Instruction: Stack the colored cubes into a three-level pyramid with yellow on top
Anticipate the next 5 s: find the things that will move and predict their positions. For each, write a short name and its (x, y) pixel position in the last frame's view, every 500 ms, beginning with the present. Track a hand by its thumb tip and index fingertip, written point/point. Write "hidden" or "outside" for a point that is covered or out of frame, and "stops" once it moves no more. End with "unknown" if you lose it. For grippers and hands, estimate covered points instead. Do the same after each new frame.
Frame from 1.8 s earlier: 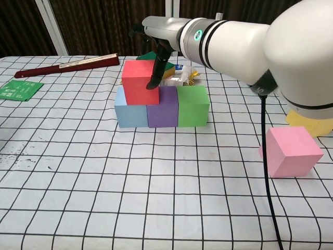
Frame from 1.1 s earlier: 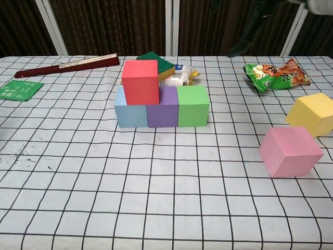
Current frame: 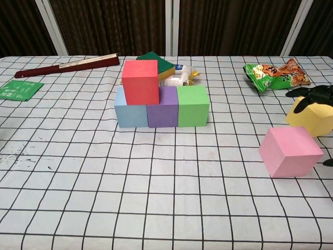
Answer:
pink cube: (290, 152) (293, 154) (274, 108) (223, 66) (190, 72) (187, 75) (183, 78) (183, 78) (183, 80) stops
right robot hand: (324, 164)/(295, 111) (309, 167)/(296, 132) (290, 118)/(278, 85) (238, 70)/(226, 42) (202, 75)/(191, 50) (197, 77)/(189, 53) (193, 80)/(185, 55) (192, 80)/(185, 56) (191, 82)/(184, 58) (192, 82)/(183, 57) (195, 80)/(186, 56)

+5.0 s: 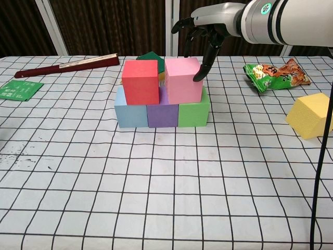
pink cube: (184, 81) (183, 79) (178, 79) (178, 79) (178, 80) (177, 80) stops
right robot hand: (195, 80)/(186, 56) (193, 80)/(188, 57) (188, 80)/(184, 57) (188, 80)/(184, 57) (187, 81)/(185, 58) (186, 82)/(185, 58) (185, 82)/(184, 58) (185, 82)/(183, 59) (184, 82)/(181, 59) (196, 74)/(189, 47) (226, 53)/(215, 23)

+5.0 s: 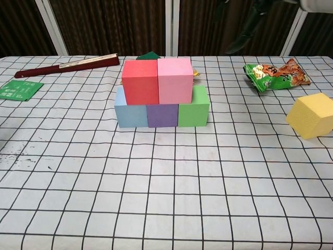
yellow cube: (313, 116) (313, 116) (313, 116) (313, 116) (310, 114) (301, 106) (293, 116) (273, 115) (273, 117) (284, 124) (293, 128)
right robot hand: (228, 52)/(216, 21) (332, 73)/(305, 43) (332, 113)/(315, 74) (331, 126)/(302, 92) (322, 122)/(305, 95) (310, 113)/(298, 84) (299, 122)/(291, 94) (279, 119)/(277, 94) (282, 123)/(280, 96) (296, 132)/(288, 99) (308, 136)/(292, 99)

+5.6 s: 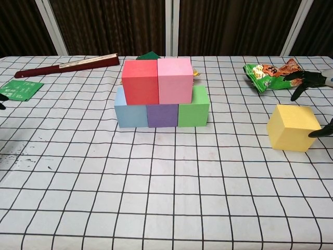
yellow cube: (293, 128) (293, 128) (294, 125) (289, 59) (210, 10) (169, 22) (165, 39) (156, 42) (153, 42) (154, 45) (151, 47)
right robot hand: (310, 135)/(292, 100) (310, 136)/(292, 103) (308, 133)/(298, 105) (305, 66)/(296, 34) (225, 10)/(213, 3) (180, 21)/(170, 2) (176, 37)/(167, 14) (165, 41)/(160, 17) (163, 41)/(157, 18) (164, 43)/(156, 21) (161, 45)/(153, 23)

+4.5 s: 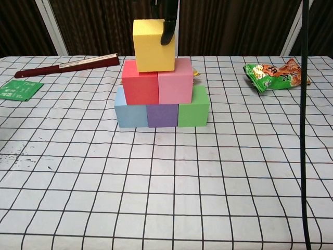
right robot hand: (164, 43)/(156, 21) (161, 45)/(153, 23) (160, 47)/(153, 25) (161, 48)/(153, 26) (160, 48)/(153, 26) (160, 49)/(153, 25) (161, 51)/(150, 22) (209, 21)/(195, 7) outside outside outside

